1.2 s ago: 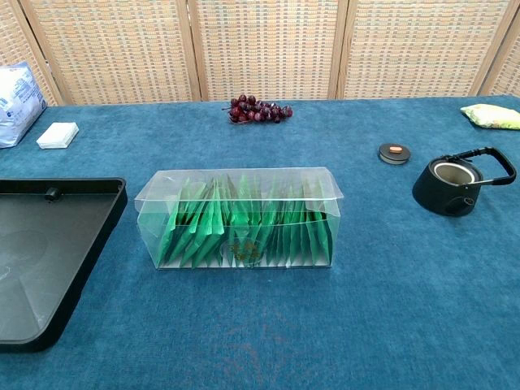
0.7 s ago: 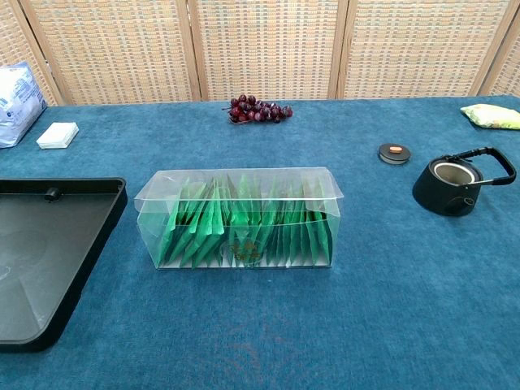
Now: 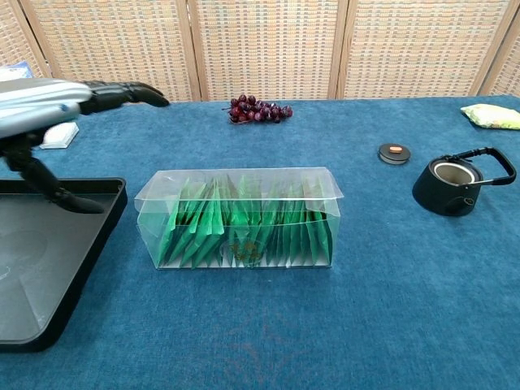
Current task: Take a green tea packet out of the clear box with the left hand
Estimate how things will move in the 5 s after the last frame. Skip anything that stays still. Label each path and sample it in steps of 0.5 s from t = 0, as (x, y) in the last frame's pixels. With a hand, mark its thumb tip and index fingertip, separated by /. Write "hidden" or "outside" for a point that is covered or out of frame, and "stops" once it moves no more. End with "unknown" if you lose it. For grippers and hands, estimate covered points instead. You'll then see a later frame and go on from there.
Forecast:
clear hinged box lid: (239, 187) (239, 187) (239, 183) (241, 163) (242, 140) (236, 140) (236, 151) stops
left five-fingered robot hand: (103, 210)/(168, 104) (169, 208)/(219, 145) (197, 209)/(241, 160) (208, 169)/(242, 142) (201, 128)/(228, 109) (187, 125)/(208, 114) (191, 135)/(221, 100) (205, 170)/(239, 148) (218, 194)/(244, 179) (222, 201)/(239, 191) (223, 202)/(232, 196)

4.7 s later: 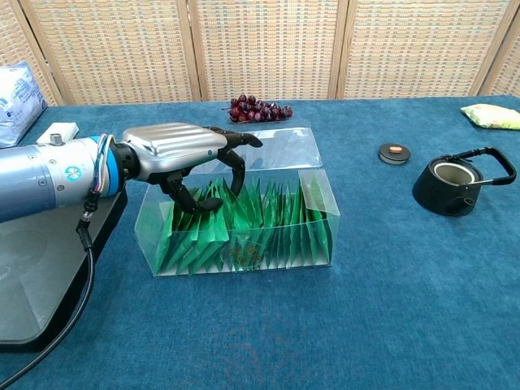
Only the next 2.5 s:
small bunch of green tea packets: (231, 219) (229, 217) (232, 198) (227, 143) (149, 109) (45, 173)
left five-fingered robot hand: (222, 202)/(234, 195) (224, 203)/(230, 197) (226, 181)/(231, 177) (215, 119)/(220, 111) (129, 83)/(133, 73) outside

